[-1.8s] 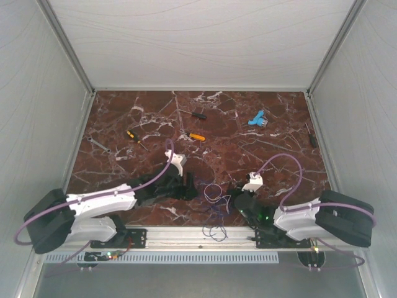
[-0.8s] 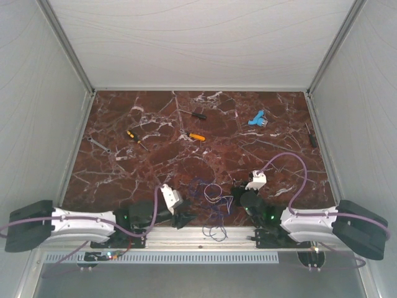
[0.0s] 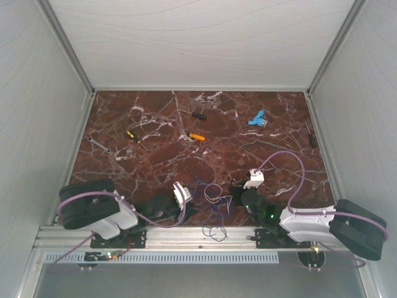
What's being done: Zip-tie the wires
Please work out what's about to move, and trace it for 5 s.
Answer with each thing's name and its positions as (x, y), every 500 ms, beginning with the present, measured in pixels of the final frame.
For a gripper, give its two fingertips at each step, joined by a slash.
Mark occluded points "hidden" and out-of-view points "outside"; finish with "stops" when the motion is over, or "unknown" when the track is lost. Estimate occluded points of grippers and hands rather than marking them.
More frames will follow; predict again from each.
bundle of blue and white wires: (212, 207) (212, 207) (212, 207) (213, 207) (214, 207) (215, 207) (215, 202) (213, 194) (212, 185) stops
black zip tie: (232, 183) (231, 183) (231, 183) (231, 183) (231, 183) (229, 182) hidden hidden hidden hidden (207, 158)
left gripper: (197, 210)/(188, 220) (202, 209)/(194, 216) (203, 212)/(198, 217) (205, 214)/(202, 217) (207, 214)/(205, 216) (209, 211)/(207, 213) (211, 201)/(210, 203) (213, 186)/(212, 188) (215, 171)/(214, 174) (213, 173)/(211, 177) (205, 184)/(192, 196)
right gripper: (230, 189)/(232, 188) (228, 190)/(230, 188) (228, 190)/(230, 188) (228, 190)/(230, 188) (228, 190)/(230, 188) (226, 188)/(228, 186) (223, 181)/(224, 179) (219, 171)/(220, 169) (215, 162)/(216, 159) (213, 160)/(213, 157) (207, 161)/(208, 159)

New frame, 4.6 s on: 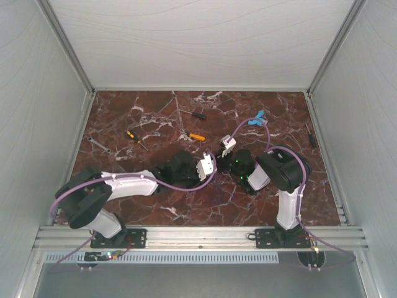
left gripper: (213, 175)/(210, 179) (202, 189)/(189, 200) (193, 203)/(183, 212) (197, 200)/(190, 206) (202, 193)/(197, 199) (208, 188)/(204, 194) (212, 186)/(210, 193) (213, 186)/(211, 192) (211, 185)/(210, 189) (208, 186)/(207, 189) (210, 179)/(208, 181)
right gripper: (212, 160)/(213, 157) (207, 161)/(207, 160) (204, 162)/(205, 160) (203, 162)/(204, 160) (203, 162)/(203, 160) (203, 163)/(204, 161) (204, 163)/(205, 161) stops

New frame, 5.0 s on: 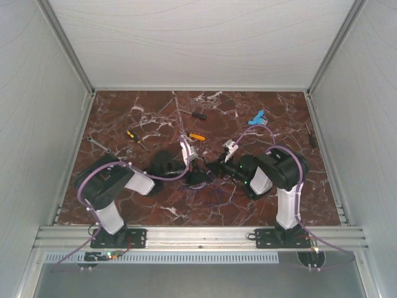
bundle of blue and white wires: (208, 187) (206, 187) (202, 189) (200, 191) (199, 192) stops
black zip tie: (205, 162) (204, 163) (200, 171) (200, 176) (201, 177) (200, 179) (200, 181) (200, 181) (199, 182) (199, 183) hidden
left gripper: (210, 178)/(208, 181) (203, 184)/(202, 186) (203, 186)/(202, 188) (202, 188)/(200, 190) (201, 190)/(199, 192) (201, 191)/(199, 193) stops
right gripper: (205, 166)/(205, 164) (204, 166)/(205, 164) (200, 173)/(201, 171) (201, 176)/(202, 174) (202, 176)/(203, 174) (202, 178)/(202, 176) (201, 180)/(202, 178) (201, 180)/(201, 178) stops

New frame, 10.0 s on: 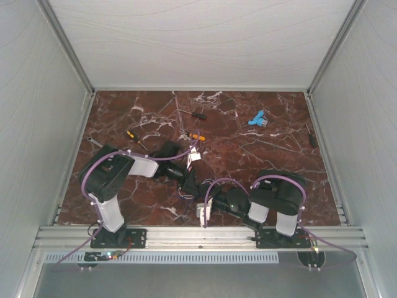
black zip tie: hidden hidden hidden hidden hidden (200, 184) (200, 182) (200, 180) (200, 179) (198, 177) (198, 176)
left gripper: (200, 196)/(197, 197) (198, 195)/(195, 197) (199, 190)/(196, 192) (200, 186)/(197, 188) (200, 184)/(198, 186) (201, 182)/(199, 184) (201, 178)/(200, 180) (202, 175)/(200, 177) (202, 174)/(201, 176) (200, 172)/(198, 174) (199, 171)/(198, 173)
right gripper: (198, 187)/(199, 185) (197, 187)/(198, 185) (197, 187)/(198, 185) (198, 188)/(199, 186) (198, 188)/(199, 186) (197, 187)/(200, 185) (198, 186)/(202, 180) (204, 183)/(212, 172) (209, 181)/(217, 166) (199, 184)/(202, 168) (198, 184)/(200, 170)

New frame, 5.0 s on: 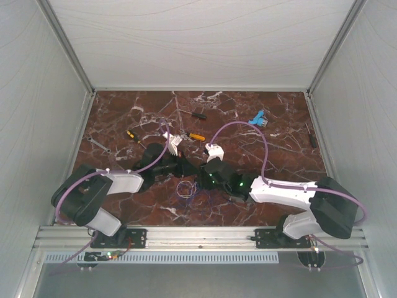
bundle of blue and white wires: (193, 194) (193, 194) (193, 194) (192, 194) (193, 193) (193, 193) (194, 193) (195, 194) (196, 194) (198, 192) (201, 184)
black zip tie: (198, 176) (197, 175) (197, 174) (197, 173) (196, 171) (196, 169) (195, 167) (193, 164) (192, 162) (192, 158) (192, 145)
left gripper: (199, 171)/(198, 173) (198, 171)/(197, 173) (198, 170)/(197, 172) (198, 169)/(197, 171) (197, 165)/(196, 167) (195, 161)/(194, 163) (192, 156)/(191, 157) (189, 149)/(187, 151) (186, 145)/(184, 147) (184, 140)/(183, 142) (182, 125)/(181, 127)
right gripper: (198, 184)/(200, 170) (197, 182)/(200, 171) (197, 180)/(199, 173) (197, 178)/(198, 175) (197, 178)/(198, 175) (198, 178)/(199, 175) (198, 178)/(199, 176) (199, 179)/(201, 176) (200, 179)/(201, 176) (201, 176)/(202, 174) (201, 164)/(202, 161)

